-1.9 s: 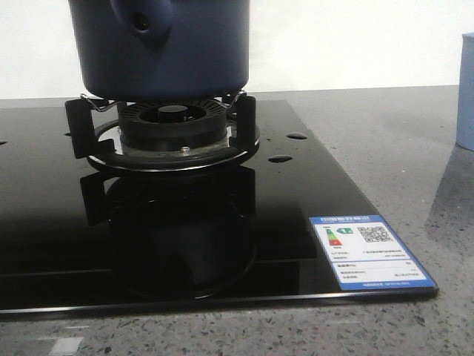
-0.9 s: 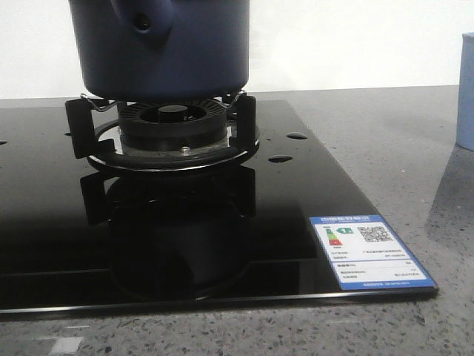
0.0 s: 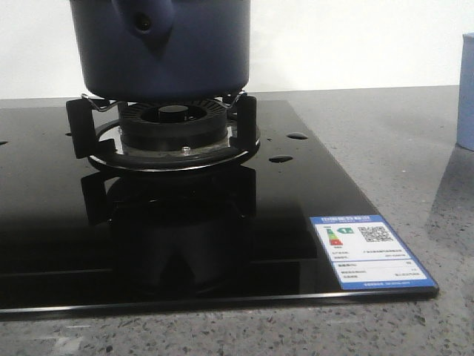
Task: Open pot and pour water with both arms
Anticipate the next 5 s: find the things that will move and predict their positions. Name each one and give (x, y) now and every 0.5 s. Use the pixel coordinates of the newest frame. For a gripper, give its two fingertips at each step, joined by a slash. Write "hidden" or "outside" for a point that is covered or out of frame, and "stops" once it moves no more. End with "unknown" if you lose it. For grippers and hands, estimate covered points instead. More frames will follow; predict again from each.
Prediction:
light blue cup: (467, 93) (467, 93) (468, 90) (467, 70) (459, 0) hidden hidden hidden hidden hidden hidden
black robot gripper: outside (464, 96)/(473, 86) (456, 98)/(472, 87) (449, 100)/(471, 88) outside outside outside outside outside outside outside

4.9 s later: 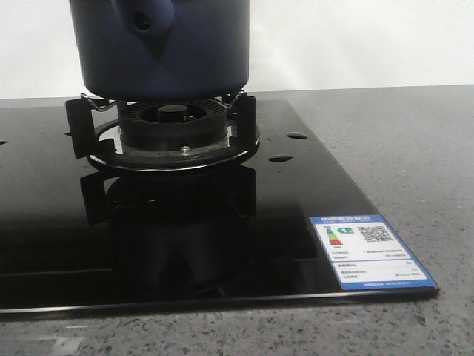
black robot gripper: outside outside outside (462, 73)/(472, 64) (447, 103)/(469, 90) (445, 102)/(467, 91) (464, 102)/(473, 91) outside outside outside outside

